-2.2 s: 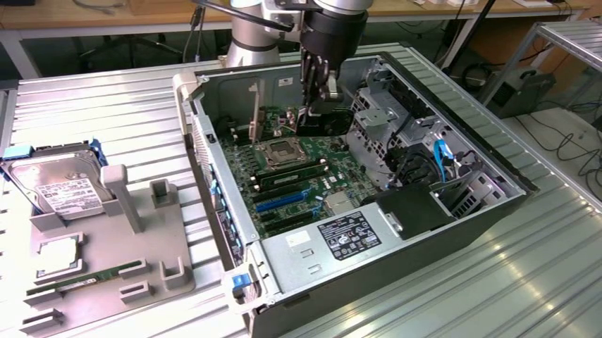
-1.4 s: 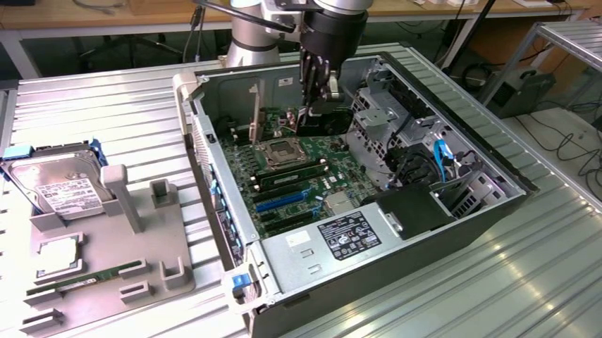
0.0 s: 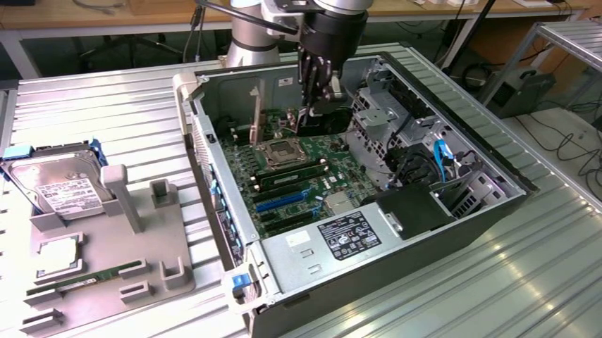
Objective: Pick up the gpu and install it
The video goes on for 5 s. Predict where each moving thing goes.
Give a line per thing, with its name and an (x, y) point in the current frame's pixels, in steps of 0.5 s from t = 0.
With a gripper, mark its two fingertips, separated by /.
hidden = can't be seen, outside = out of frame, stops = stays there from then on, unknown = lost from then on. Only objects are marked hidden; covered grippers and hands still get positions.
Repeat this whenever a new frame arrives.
graphics card with black cooler: (302, 122) (303, 123) (303, 124) (304, 126) (305, 128) (306, 131) (307, 133) stops
gripper: (306, 115)/(310, 122) (306, 115)/(310, 122) (306, 115)/(310, 122) (305, 114)/(310, 122) (309, 121)/(314, 129) (310, 124)/(315, 132) stops

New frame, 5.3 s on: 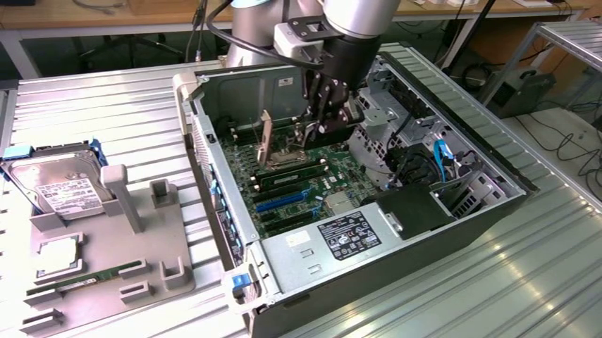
graphics card with black cooler: (309, 136) (309, 137) (309, 139) (310, 140) (311, 142) (312, 143) (313, 144) (313, 145) (314, 146) stops
gripper: (312, 129)/(317, 136) (313, 130)/(318, 137) (313, 131)/(318, 139) (314, 132)/(319, 140) (314, 133)/(319, 141) (315, 135)/(320, 142) (315, 136)/(320, 144) (316, 137)/(321, 145) stops

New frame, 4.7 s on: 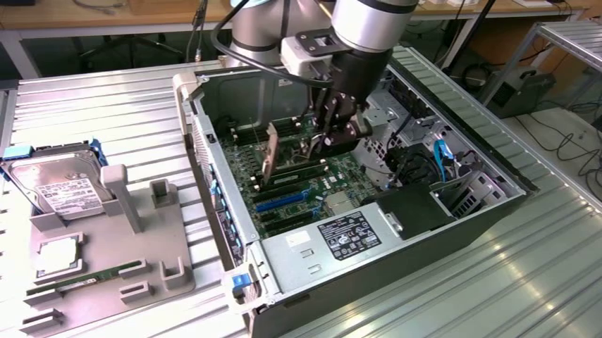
graphics card with black cooler: (315, 148) (316, 150) (316, 151) (317, 153) (318, 154) (319, 155) (320, 157) (321, 159) (322, 160) stops
gripper: (318, 140)/(323, 148) (318, 141)/(323, 149) (319, 142)/(324, 150) (320, 144)/(325, 152) (321, 145)/(326, 153) (321, 147)/(326, 155) (322, 149)/(327, 157) (323, 150)/(328, 158) (324, 151)/(329, 160) stops

